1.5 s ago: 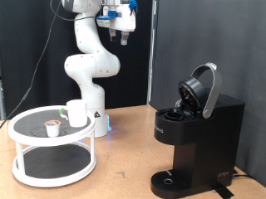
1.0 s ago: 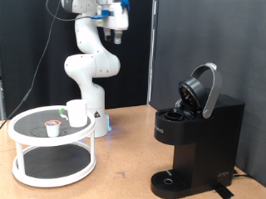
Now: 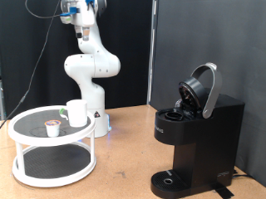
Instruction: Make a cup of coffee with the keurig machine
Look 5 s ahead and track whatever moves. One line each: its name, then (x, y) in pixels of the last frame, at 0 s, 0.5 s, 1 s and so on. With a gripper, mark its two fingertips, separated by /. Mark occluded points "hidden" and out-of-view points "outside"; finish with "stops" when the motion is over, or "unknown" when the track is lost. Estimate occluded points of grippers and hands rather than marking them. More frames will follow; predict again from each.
gripper: (79, 38)/(85, 41) (58, 37)/(61, 39) (46, 34)/(48, 36) (45, 35)/(50, 37) (36, 41)/(42, 42) (41, 45)/(52, 45) (41, 57)/(55, 57) (41, 60)/(59, 59) (41, 70)/(60, 70) (40, 72)/(61, 71) (36, 76)/(58, 78)

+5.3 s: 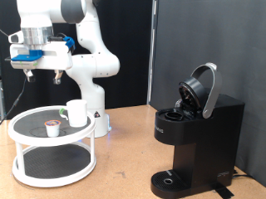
gripper: (34, 82)/(55, 84) (34, 86)/(56, 88) (37, 96)/(59, 98) (41, 104)/(62, 106) (38, 111)/(59, 115) (36, 117)/(56, 122) (39, 120)/(59, 124) (43, 122)/(64, 126) stops

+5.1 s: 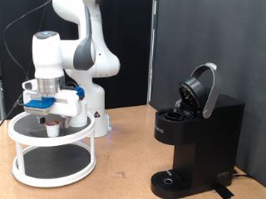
white coffee pod with orange-rimmed lid: (53, 128) (53, 128) (53, 128) (53, 128) (53, 128) (53, 128) (53, 128) (52, 128) (51, 128) (50, 126) (50, 121)
gripper: (44, 123)/(65, 127) (46, 121)/(62, 123) (52, 122)/(55, 122) (53, 122)/(53, 122) (49, 120)/(56, 121) (41, 119)/(60, 122) (40, 122)/(61, 126) (40, 124)/(61, 128) (42, 124)/(59, 128) (43, 125)/(55, 128) (43, 120)/(55, 122)

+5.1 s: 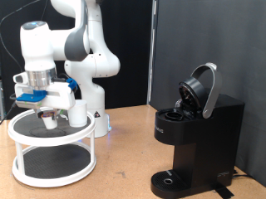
white coffee pod with orange-rimmed lid: (49, 120) (50, 114) (61, 108) (75, 101) (89, 94) (104, 86) (113, 77) (125, 75) (132, 77) (138, 76) (150, 75)
gripper: (42, 118)/(54, 119) (42, 111)/(53, 113) (54, 106)/(65, 105) (65, 102)/(75, 100) (82, 92)/(91, 90) (96, 86)/(104, 83) (104, 77)/(113, 75) (118, 74)/(126, 73) (127, 76)/(135, 76) (129, 73)/(137, 75) (145, 72)/(153, 75)

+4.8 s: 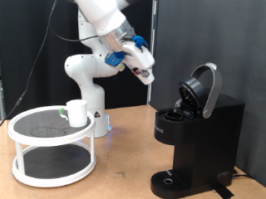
white coffee pod with orange-rimmed lid: (145, 76) (158, 74) (160, 82) (161, 89) (162, 97) (168, 104) (171, 108) (172, 112) (174, 115) stops
gripper: (138, 73)/(146, 76) (151, 71)/(160, 74) (154, 77)/(163, 79) (154, 81)/(163, 85) (156, 93)/(164, 97) (161, 100)/(170, 104) (165, 105)/(174, 109) (165, 107)/(174, 112) (163, 109)/(177, 116) (160, 101)/(176, 109) (154, 96)/(169, 103)

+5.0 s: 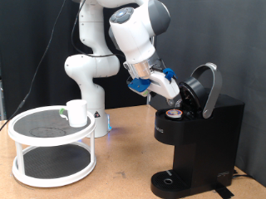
gripper: (154, 96)/(169, 103) (151, 84)/(164, 88) (143, 65)/(155, 65) (143, 59)/(155, 59) (162, 52)/(178, 50) (185, 49)/(202, 46) (193, 46)/(210, 41) (211, 40)/(229, 38) (217, 44)/(237, 42) (220, 47)/(241, 46) (221, 49)/(240, 49)

